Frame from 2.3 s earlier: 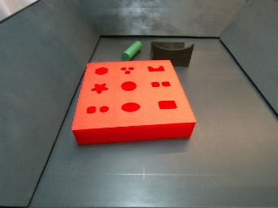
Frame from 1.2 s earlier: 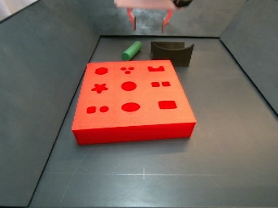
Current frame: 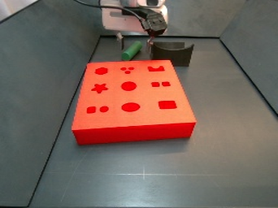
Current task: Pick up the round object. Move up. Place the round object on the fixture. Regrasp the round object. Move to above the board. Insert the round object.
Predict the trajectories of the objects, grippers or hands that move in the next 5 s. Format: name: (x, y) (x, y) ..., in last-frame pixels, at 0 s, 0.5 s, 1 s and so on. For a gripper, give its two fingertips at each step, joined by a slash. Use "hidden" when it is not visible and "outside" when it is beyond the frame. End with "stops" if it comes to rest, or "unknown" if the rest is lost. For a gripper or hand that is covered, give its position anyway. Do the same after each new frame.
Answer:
green cylinder peg: (132, 51) (131, 51) (130, 50) (130, 50) (129, 46) (129, 36) (128, 23) (129, 11) (130, 6) (138, 4) (150, 4)
gripper: (147, 53)/(125, 50) (143, 57)/(122, 53) (137, 57)/(127, 55) (136, 55)/(126, 54) (135, 53)/(125, 52) (135, 41)/(125, 40) (136, 30)/(126, 28) (136, 14)/(125, 12) (136, 4)/(124, 3) (145, 19)/(132, 18) (154, 27)/(141, 26)

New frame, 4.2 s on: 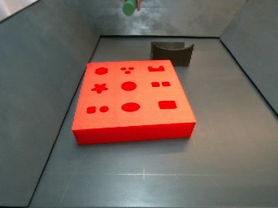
green cylinder peg: (131, 3) (143, 4) (155, 5) (168, 5) (177, 1) (176, 0) (175, 20) (174, 40) (173, 45) stops
gripper: (140, 11)/(127, 10) (148, 22)/(136, 21) (157, 29)/(144, 28) (174, 13)/(161, 13) (185, 6)/(171, 7) (184, 6)/(171, 6) (182, 25)/(169, 25) (179, 48)/(168, 48) (188, 45)/(163, 44) (193, 24)/(165, 23) (198, 10)/(167, 7)

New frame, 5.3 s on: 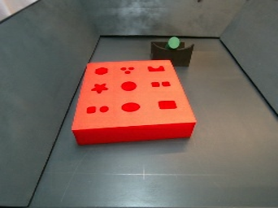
gripper: (199, 2)/outside (198, 2)/outside (197, 1)/outside outside outside outside (191, 1)/outside (186, 23)/(158, 22) (183, 39)/(158, 39) (183, 47)/(158, 46) (178, 44)/(167, 43)

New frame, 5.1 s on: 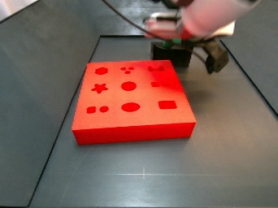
green cylinder peg: (172, 42) (182, 19) (185, 0) hidden hidden hidden hidden hidden hidden (133, 12) (145, 34)
gripper: (179, 41)/(168, 41) (187, 20)/(175, 19) outside outside outside outside outside outside outside (147, 3)/(126, 1) (158, 32)/(139, 30)

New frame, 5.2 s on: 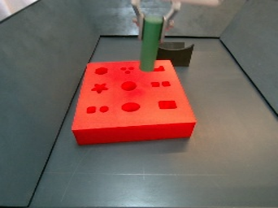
green cylinder peg: (150, 43) (140, 57) (137, 58) (134, 61) (130, 65) (129, 66) (128, 66) (128, 67) (131, 70) (131, 73) (128, 74)
gripper: (162, 42)/(143, 40) (151, 55)/(133, 53) (147, 57)/(129, 54) (145, 60)/(127, 57) (140, 64)/(123, 61) (140, 64)/(122, 61) (139, 64)/(121, 61) (138, 64)/(121, 61) (140, 65)/(122, 62) (140, 74)/(124, 71) (136, 73)/(120, 71)

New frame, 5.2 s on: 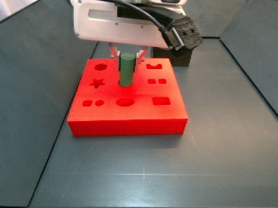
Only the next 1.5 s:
green cylinder peg: (127, 75) (125, 79) (129, 82) (136, 84)
red board with shaped holes: (128, 96) (126, 96) (132, 97) (140, 99)
gripper: (136, 72)/(120, 71) (132, 77)/(116, 77) (140, 77)/(124, 78) (145, 80)/(130, 81)

